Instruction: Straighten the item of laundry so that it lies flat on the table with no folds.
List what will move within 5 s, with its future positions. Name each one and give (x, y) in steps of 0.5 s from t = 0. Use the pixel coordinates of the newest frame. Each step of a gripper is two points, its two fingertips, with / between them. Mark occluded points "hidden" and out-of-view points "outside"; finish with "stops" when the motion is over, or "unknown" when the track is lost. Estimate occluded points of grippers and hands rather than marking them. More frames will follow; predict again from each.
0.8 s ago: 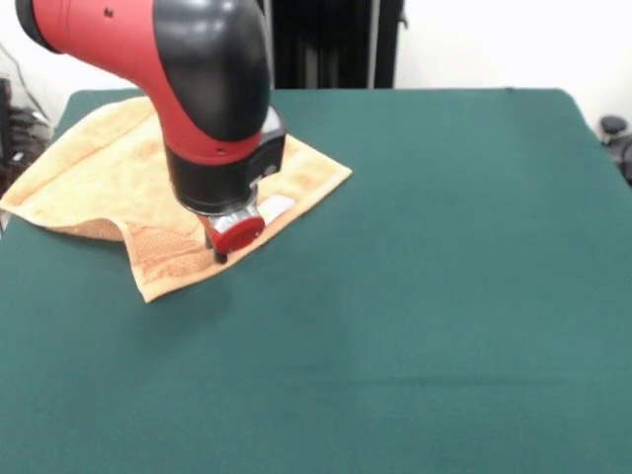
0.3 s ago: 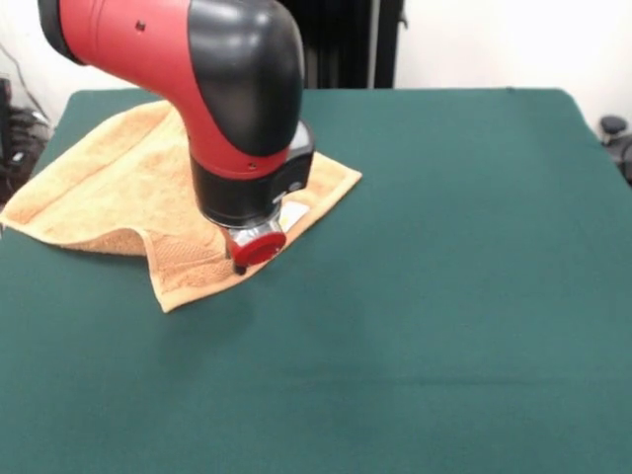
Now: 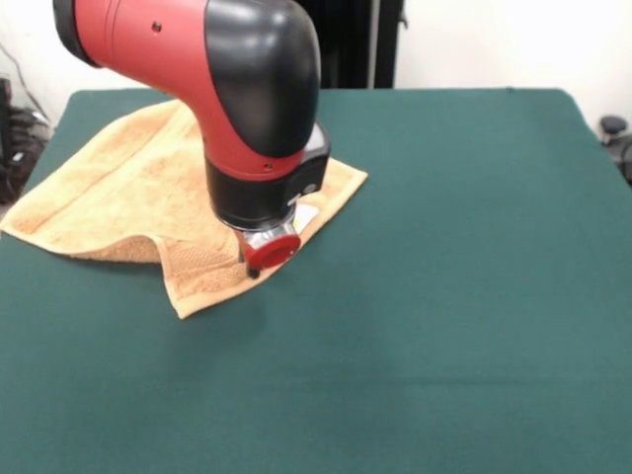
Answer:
orange towel: (183, 196) (198, 204) (219, 215) (240, 226) (252, 232) (266, 235) (270, 240) (272, 244) (273, 246) (272, 248) (275, 262)
gripper: (244, 268)/(244, 268) (267, 277)/(267, 277) (290, 287)/(290, 287) (319, 297)/(319, 297) (330, 303)/(330, 303) (349, 298)/(349, 298) (352, 293)/(352, 293) (355, 310)/(355, 310) (358, 310)/(358, 310) (354, 315)/(354, 315) (354, 320)/(350, 311)

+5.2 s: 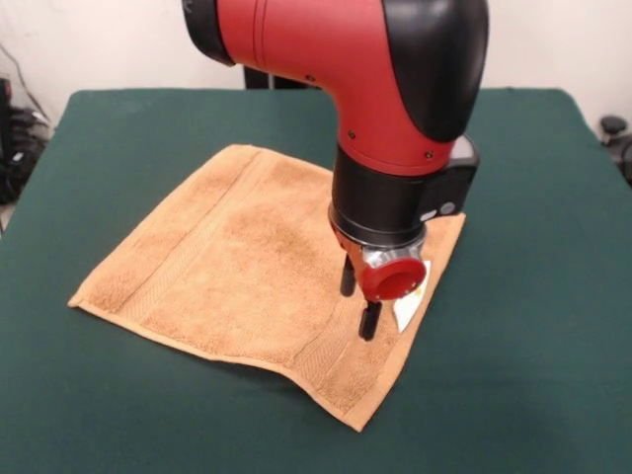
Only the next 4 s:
orange towel: (278, 271) (278, 271) (276, 271) (216, 286) (195, 295) (196, 295) (206, 293) (227, 288) (242, 285)
gripper: (356, 331)/(344, 300) (354, 350)/(339, 318) (296, 345)/(283, 315) (188, 355)/(175, 328) (173, 361)/(155, 336) (177, 360)/(157, 337) (189, 358)/(173, 333) (231, 359)/(221, 333) (260, 355)/(248, 328)

